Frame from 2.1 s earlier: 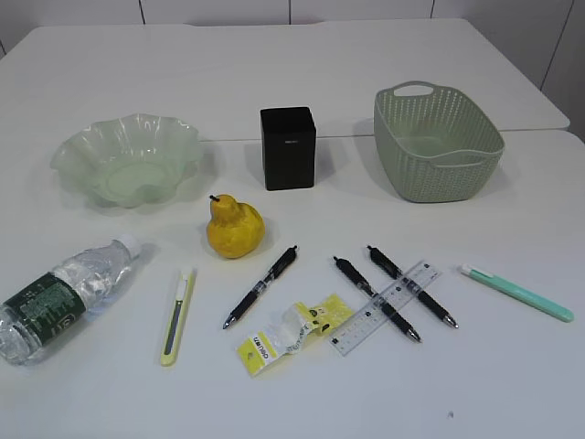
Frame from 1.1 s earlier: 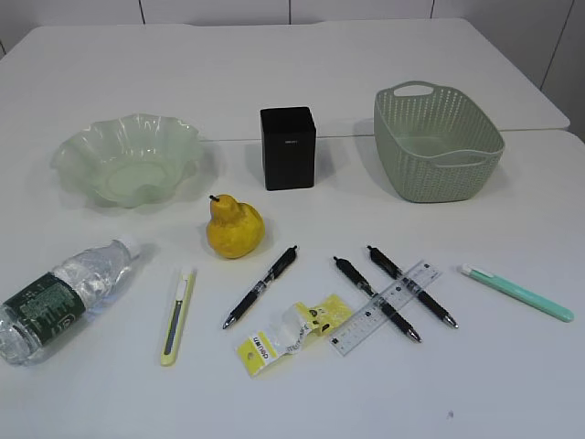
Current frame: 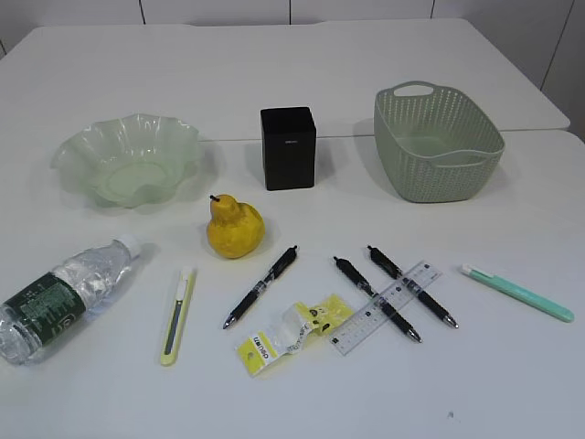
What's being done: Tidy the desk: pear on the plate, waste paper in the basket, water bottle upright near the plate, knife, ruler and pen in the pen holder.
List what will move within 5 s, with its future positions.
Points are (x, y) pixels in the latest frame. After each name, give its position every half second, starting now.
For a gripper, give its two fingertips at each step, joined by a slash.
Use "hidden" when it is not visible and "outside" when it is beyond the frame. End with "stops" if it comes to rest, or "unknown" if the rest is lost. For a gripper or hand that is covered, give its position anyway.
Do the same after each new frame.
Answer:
robot's left gripper: outside outside outside outside outside outside outside outside (58, 223)/(81, 237) (126, 195)/(148, 209) (163, 186)/(191, 201)

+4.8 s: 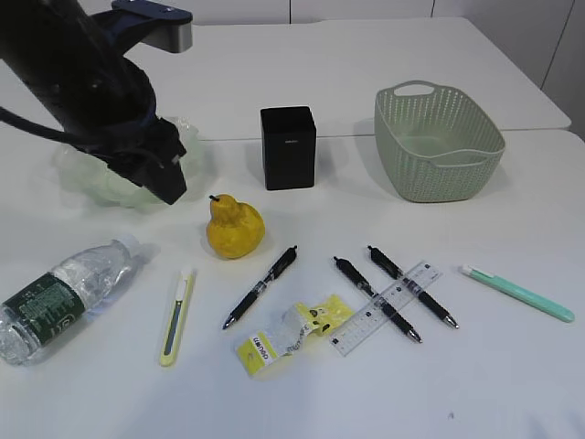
yellow pear: (235, 228) (235, 228) (235, 228) (235, 228) (235, 228) (235, 228) (235, 228) (236, 228) (228, 212) (219, 196) (178, 170)
robot's left gripper: (154, 181)/(179, 195) (174, 197)/(213, 214) (194, 188)/(232, 205) (198, 190)/(235, 204) (208, 191)/(247, 200) (211, 212)/(248, 219) (218, 210)/(249, 216) (225, 214)/(245, 217) (225, 215)/(244, 219) (217, 195)/(237, 198) (155, 149)/(178, 152)

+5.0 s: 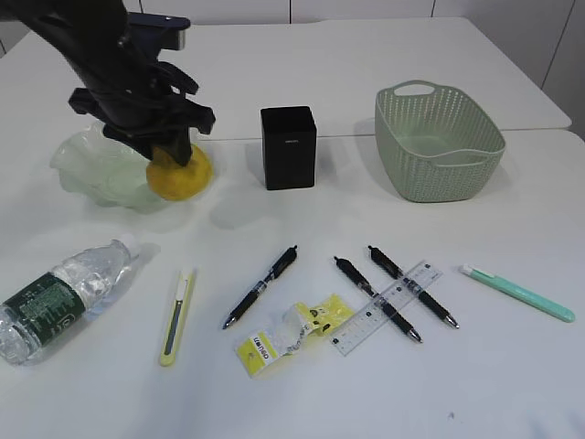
yellow pear: (178, 170) (127, 146) (116, 123) (118, 137) (124, 150) (128, 158) (128, 160) (127, 163) (127, 165) stops
robot's left gripper: (155, 149)/(178, 152) (109, 127)/(132, 128) (93, 107)/(116, 107) (97, 127)/(120, 127) (111, 121)/(132, 122) (116, 139)/(137, 140) (109, 143)/(129, 143) (113, 152)/(133, 152) (116, 151)/(135, 151) (112, 150)/(139, 151) (100, 157)/(138, 159)

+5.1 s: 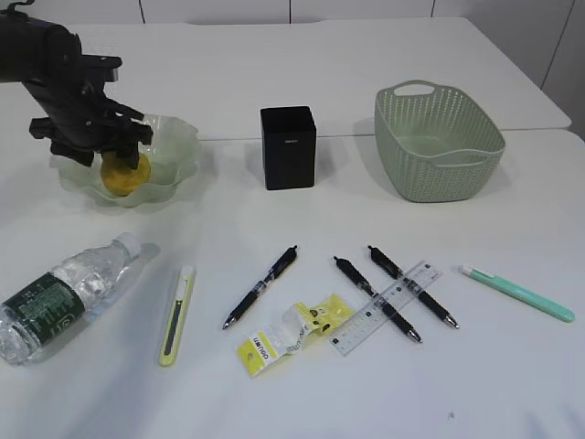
robot's left gripper: (97, 158)/(136, 160) (63, 116)/(107, 119) (69, 106)/(114, 109) (89, 109)/(135, 119) (123, 80)/(171, 94) (90, 91)/(142, 106) outside/(8, 125) outside outside outside outside

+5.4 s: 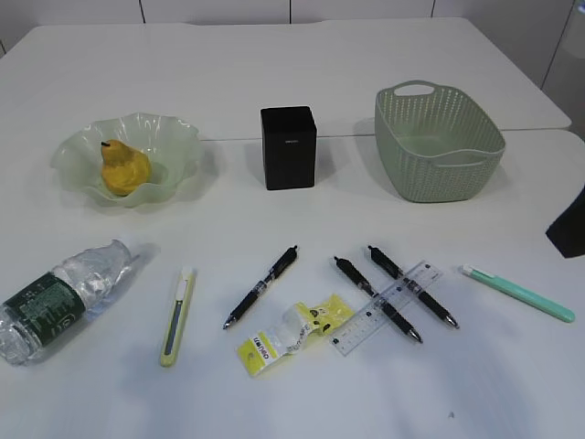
robot's right gripper: (560, 247)/(581, 231) (532, 288)/(550, 266) (458, 295)/(472, 268) (422, 328)/(433, 296) (371, 298)/(391, 274) (341, 294)/(363, 275) (321, 311)/(351, 288) (301, 327)/(334, 304) (286, 327)/(319, 305) (281, 330)/(314, 309) (280, 332)/(313, 311)

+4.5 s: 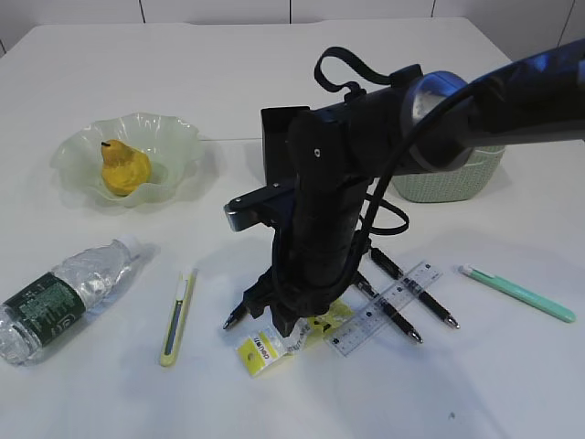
crumpled yellow and white wrapper: (293, 333) (293, 333) (293, 334) (292, 339) (283, 314) (270, 252) (271, 198) (308, 168) (361, 136) (401, 116) (452, 104)
robot's right gripper: (281, 330)/(314, 309) (280, 332)/(313, 311) (284, 332)/(310, 315) (294, 335)/(304, 328) (295, 313)/(296, 312) (260, 214)/(261, 213) (278, 178)/(279, 177) (308, 167)/(309, 167) (365, 133)/(366, 133) (412, 107)/(413, 107) (464, 97)/(465, 96)

